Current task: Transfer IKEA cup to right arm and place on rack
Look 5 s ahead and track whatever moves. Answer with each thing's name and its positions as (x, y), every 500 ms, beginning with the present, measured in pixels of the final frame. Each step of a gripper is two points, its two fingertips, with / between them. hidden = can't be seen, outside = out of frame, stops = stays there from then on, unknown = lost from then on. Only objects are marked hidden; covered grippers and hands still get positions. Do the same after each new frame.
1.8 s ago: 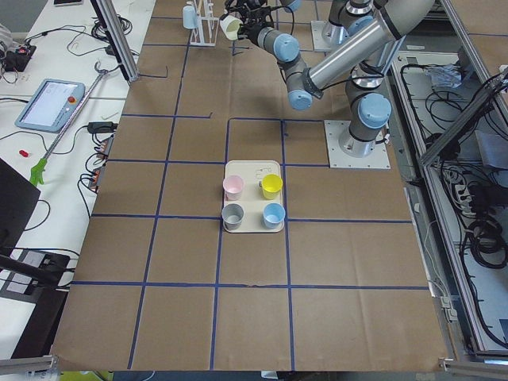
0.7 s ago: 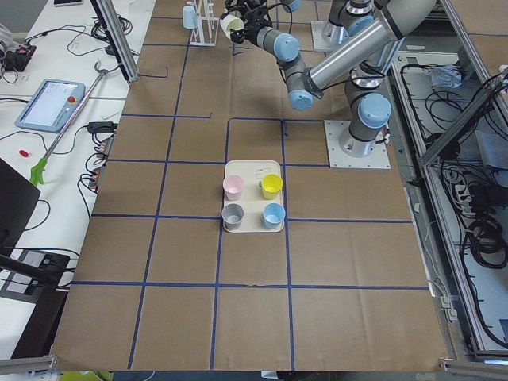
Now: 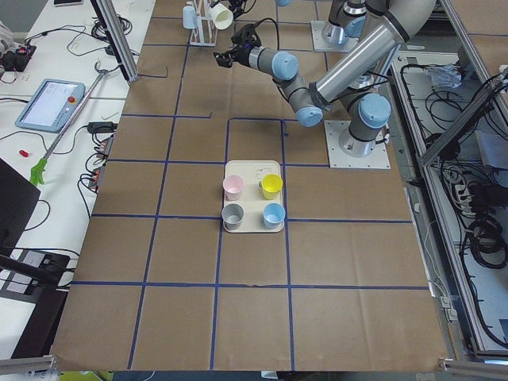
cream cup: (221, 16) (211, 5) hidden hidden hidden hidden hidden hidden hidden (193, 1) (193, 1)
robot's left gripper: (214, 57)/(229, 43) (201, 80)/(210, 61) (220, 86)/(221, 68) (245, 71)/(243, 54) (250, 70)/(249, 53) (246, 69)/(245, 53) stops
robot's right gripper: (211, 7)/(219, 19) outside/(207, 0) outside outside outside outside outside outside outside outside outside

